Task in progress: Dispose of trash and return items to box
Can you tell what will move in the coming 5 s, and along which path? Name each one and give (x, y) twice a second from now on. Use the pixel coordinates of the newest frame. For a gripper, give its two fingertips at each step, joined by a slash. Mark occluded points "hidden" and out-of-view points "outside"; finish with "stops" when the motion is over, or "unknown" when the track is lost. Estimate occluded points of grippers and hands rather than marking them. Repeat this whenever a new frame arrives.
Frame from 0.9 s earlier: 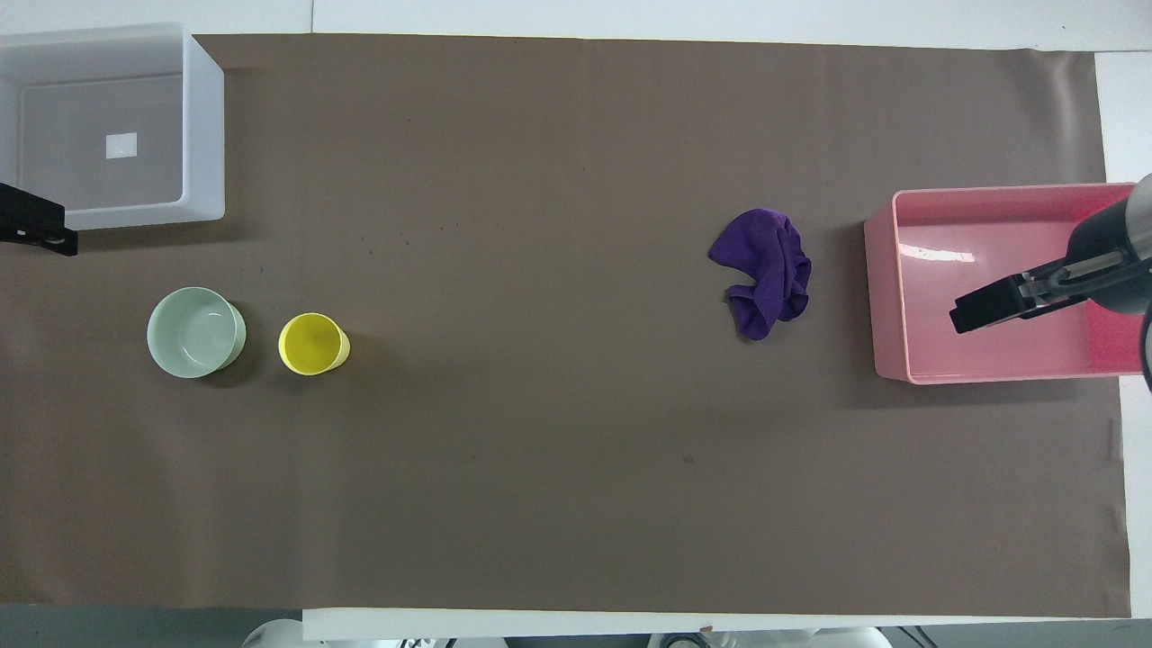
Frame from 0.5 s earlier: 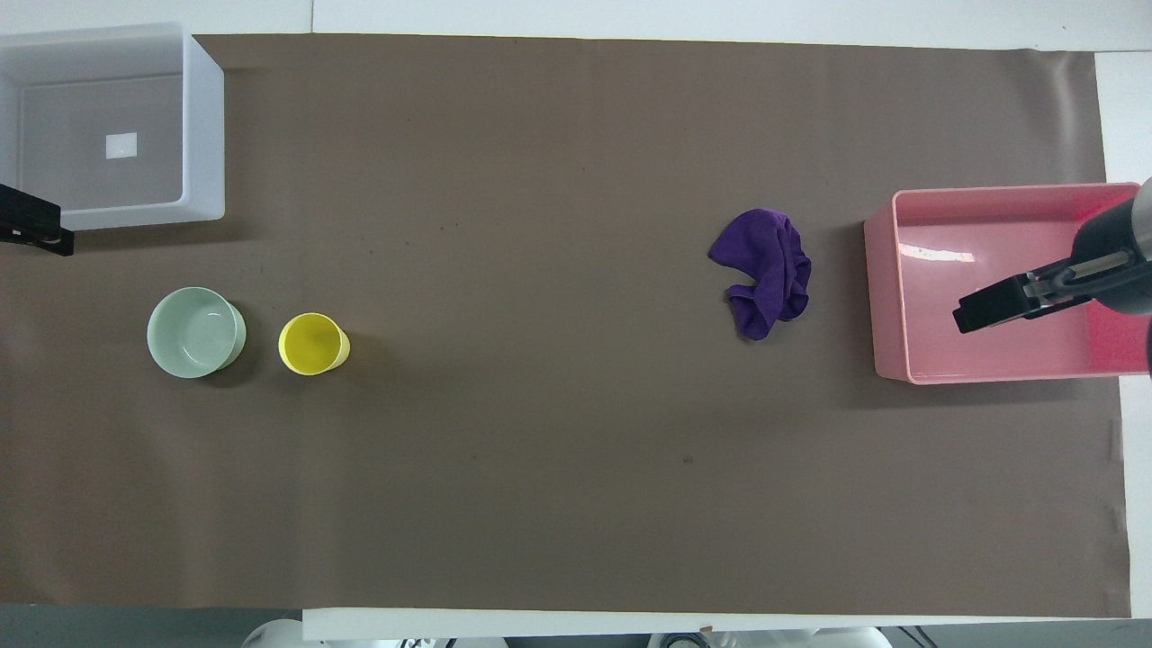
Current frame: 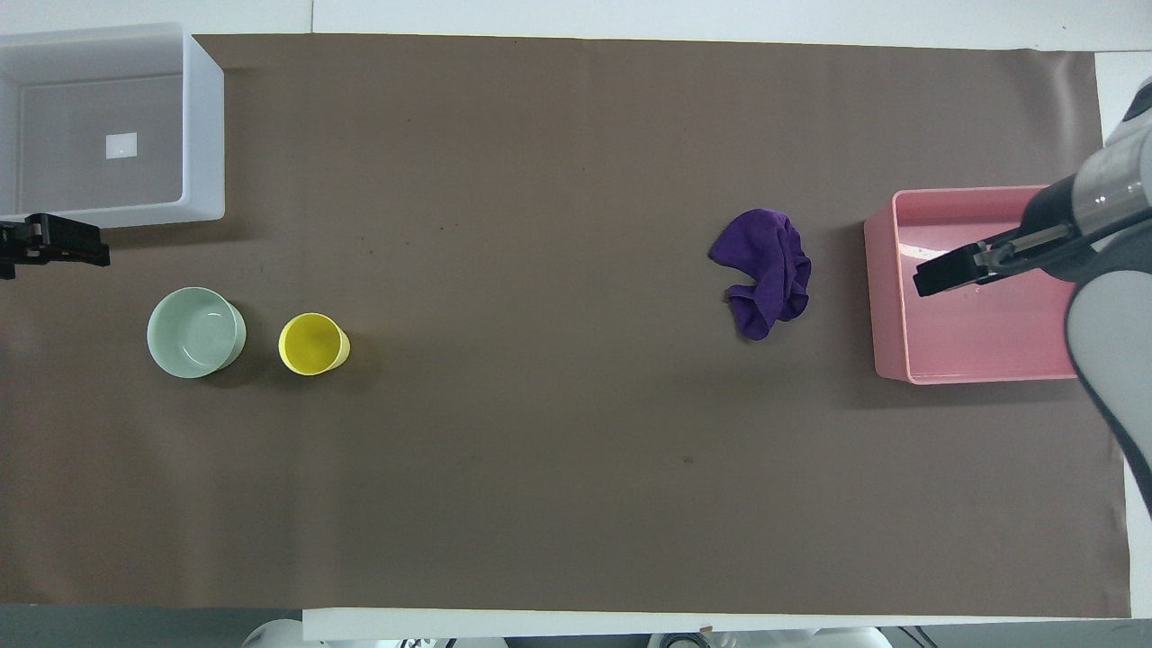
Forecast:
pale green bowl: (196, 333) (196, 333) (203, 320) (98, 239) (73, 140) (94, 126) (103, 137) stops
yellow cup: (313, 344) (313, 344) (313, 344) (313, 344) (313, 344) (313, 344) (313, 344) (313, 344) (313, 344) (315, 344) (294, 317)
purple cloth: (763, 272) (763, 272) (763, 272) (763, 272) (783, 259) (886, 239) (982, 267) (981, 295) (970, 305) (955, 310) (952, 311)
robot's left gripper: (95, 253)/(6, 266) (183, 311)/(117, 325) (174, 323)/(158, 327) (47, 258)/(45, 259) (10, 145)/(8, 146) (65, 143)/(63, 144) (71, 118)/(22, 141) (67, 178)/outside (273, 322)/(201, 334) (295, 351)/(237, 360) (272, 328)/(270, 328)
robot's right gripper: (1008, 262)/(923, 285) (843, 255)/(774, 270) (819, 267)/(757, 280) (791, 274)/(761, 280) (790, 268)/(784, 269) (894, 242)/(885, 243) (1020, 276)/(1012, 276) (1003, 308)/(993, 308) (992, 313)/(979, 313) (1014, 312)/(962, 312) (976, 277)/(919, 284)

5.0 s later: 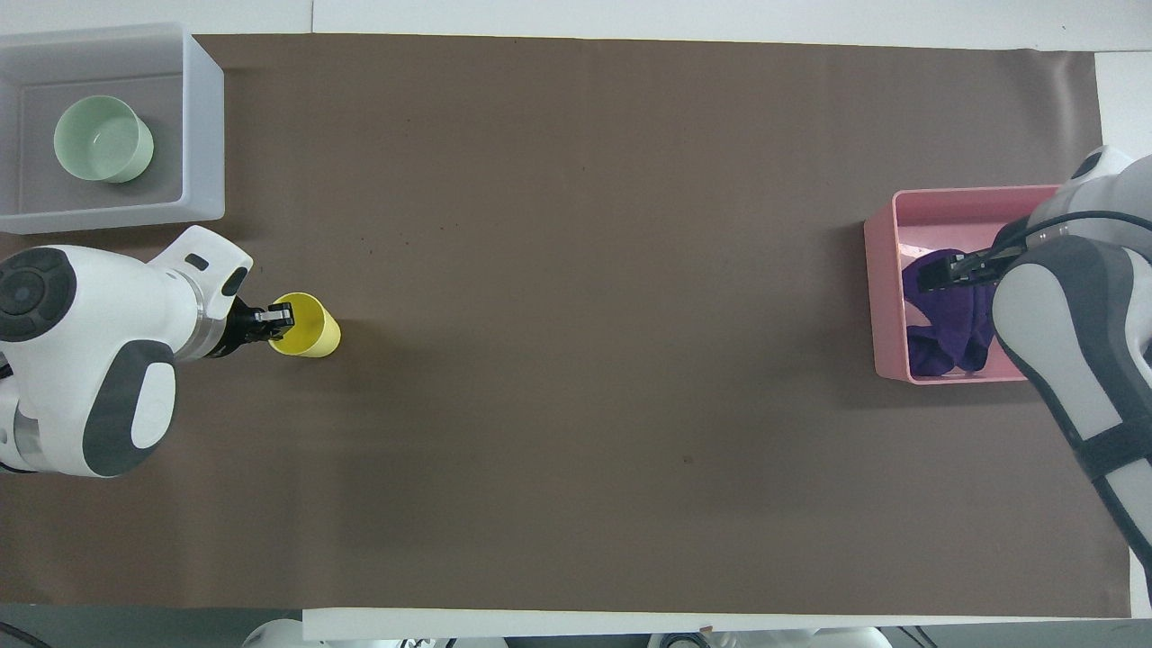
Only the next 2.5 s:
yellow cup: (304, 326) (152, 197) (37, 114) (79, 121) stops
robot's left gripper: (275, 331)/(271, 333) (101, 203)/(99, 204) outside (52, 121)/(38, 128) (59, 104)/outside (102, 188)/(26, 214)
robot's right gripper: (981, 278)/(925, 285) (940, 263)/(877, 277) (1028, 265)/(946, 284) (1082, 294)/(988, 316) (1080, 316)/(986, 338) (1077, 317)/(983, 340)

